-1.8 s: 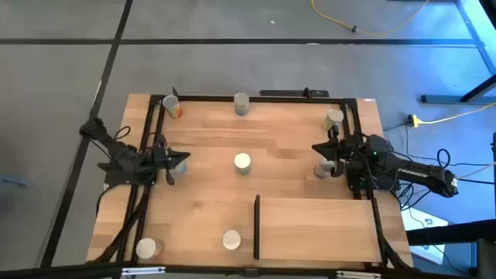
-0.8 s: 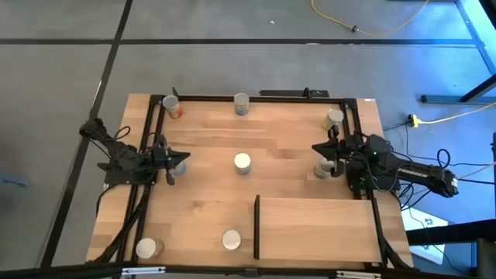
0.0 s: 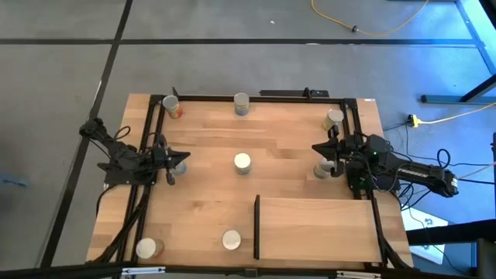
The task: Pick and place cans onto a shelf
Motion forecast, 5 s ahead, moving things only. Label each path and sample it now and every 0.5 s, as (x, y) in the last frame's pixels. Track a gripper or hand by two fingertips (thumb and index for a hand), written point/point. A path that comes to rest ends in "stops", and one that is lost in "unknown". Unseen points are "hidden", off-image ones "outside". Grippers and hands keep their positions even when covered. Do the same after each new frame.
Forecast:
robot's left gripper: (191, 154)/(191, 154) (180, 138)/(180, 138) (170, 143)/(170, 143) (172, 155)/(172, 155) (169, 161)/(171, 163) (175, 164)/(178, 168) (177, 164)/(179, 168) (176, 165)/(178, 169) (174, 166)/(176, 169) (176, 168)/(176, 169) (180, 171)/(180, 171)

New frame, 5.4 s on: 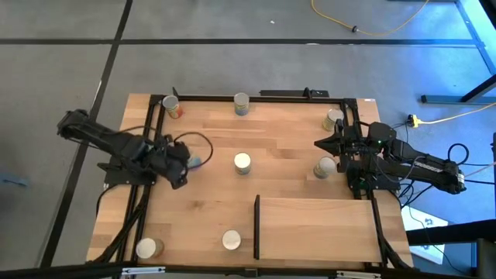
blue-labelled can: (188, 160) (207, 139) (243, 129) (254, 139) stops
robot's left gripper: (189, 162)/(189, 162) (209, 138)/(209, 138) (247, 129)/(247, 129) (256, 140)/(256, 140) (256, 144)/(256, 144) (257, 142)/(257, 145) (261, 131)/(261, 134) (240, 128)/(240, 131) (229, 119)/(230, 122) (215, 110)/(216, 113) (211, 103)/(212, 106)
robot's right gripper: (314, 144)/(314, 143) (314, 144)/(314, 143) (314, 144)/(314, 143) (314, 150)/(314, 149) (314, 150)/(314, 149) (314, 147)/(314, 146) (316, 138)/(316, 137) (304, 132)/(304, 132) (281, 129)/(281, 128) (267, 134)/(266, 129) (263, 145)/(261, 140)

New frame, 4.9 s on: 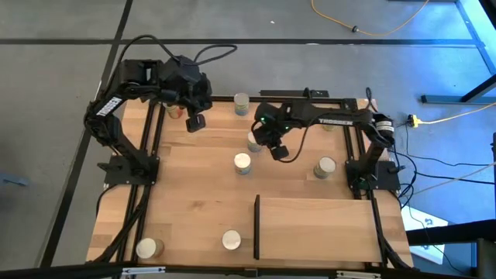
blue-labelled can: (255, 141) (255, 140) (255, 139) (256, 137) (263, 130) (270, 123) (289, 142) (310, 168) (332, 193) (336, 199) (341, 205)
robot's right gripper: (262, 145)/(261, 141) (261, 146)/(259, 141) (257, 143)/(256, 142) (255, 137)/(255, 137) (265, 129)/(265, 129) (272, 124)/(272, 124) (290, 118)/(290, 118) (314, 152)/(314, 152) (336, 193)/(336, 193) (346, 210)/(346, 210) (347, 213)/(347, 213)

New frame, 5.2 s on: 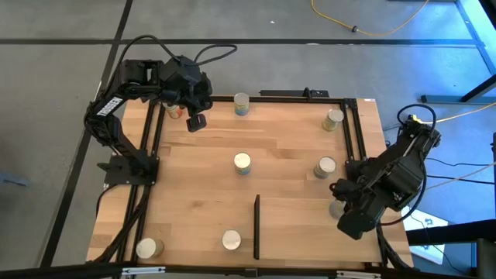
blue-labelled can: (343, 208) (343, 208) (343, 208) (343, 208) (343, 208) (343, 208) (344, 208) (344, 208) (353, 212) (356, 214) (357, 215)
robot's left gripper: (211, 102)/(212, 106) (211, 102)/(212, 105) (224, 111)/(224, 115) (258, 136)/(257, 139) (286, 154)/(286, 154) (286, 161)/(286, 161) (285, 161)/(285, 161) (285, 161)/(285, 161) (285, 161)/(285, 161) stops
robot's right gripper: (346, 214)/(346, 214) (344, 215)/(344, 213) (329, 189)/(329, 189) (329, 170)/(329, 170) (355, 173)/(355, 173) (338, 184)/(338, 184) (327, 199)/(327, 199) (331, 206)/(331, 206) (340, 206)/(340, 206) (338, 202)/(338, 202) (346, 190)/(346, 190)

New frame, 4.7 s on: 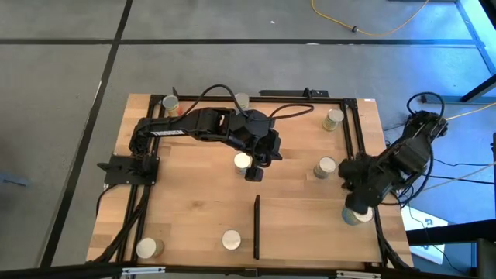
blue-labelled can: (357, 214) (357, 215) (357, 217) (357, 226) (357, 235) (358, 236) (360, 237) (365, 239) stops
robot's left gripper: (282, 159)/(282, 159) (281, 159)/(281, 159) (280, 159)/(280, 159) (280, 159)/(280, 159) (280, 159)/(280, 159) (280, 159)/(280, 159) (280, 160)/(280, 160) (280, 159)/(280, 159) (270, 156)/(270, 156) (261, 138)/(261, 138) (250, 105)/(251, 108)
robot's right gripper: (343, 188)/(343, 187) (349, 192)/(349, 192) (359, 201)/(359, 200) (360, 214)/(360, 214) (362, 221)/(362, 221) (344, 223)/(344, 223) (347, 234)/(347, 234) (353, 238)/(353, 238) (342, 209)/(342, 209) (329, 182)/(329, 181) (323, 156)/(323, 155)

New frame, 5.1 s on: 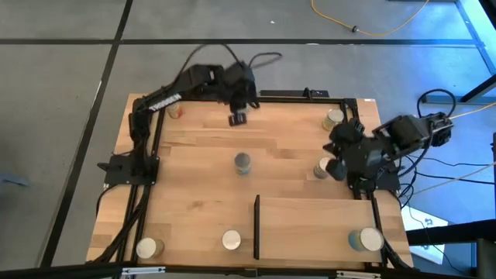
blue-labelled can: (241, 105) (241, 105) (241, 105) (241, 105) (241, 104) (242, 104) (246, 105) (259, 109) (274, 123) (277, 148) (273, 153)
human hand: outside outside outside (216, 246)/(212, 241) (216, 246)/(213, 241) (216, 246)/(213, 240) (222, 253)/(219, 247) (231, 267)/(227, 261) (238, 277)/(232, 274) outside outside
robot's left gripper: (247, 100)/(247, 103) (240, 87)/(240, 90) (238, 101)/(237, 102) (240, 102)/(239, 104) (239, 104)/(238, 106) (240, 104)/(240, 106) (241, 107)/(241, 107) (255, 107)/(255, 107) (274, 126)/(274, 126) (276, 148)/(276, 148) (271, 156)/(271, 156)
robot's right gripper: (324, 147)/(324, 147) (325, 123)/(325, 122) (324, 114)/(324, 114) stops

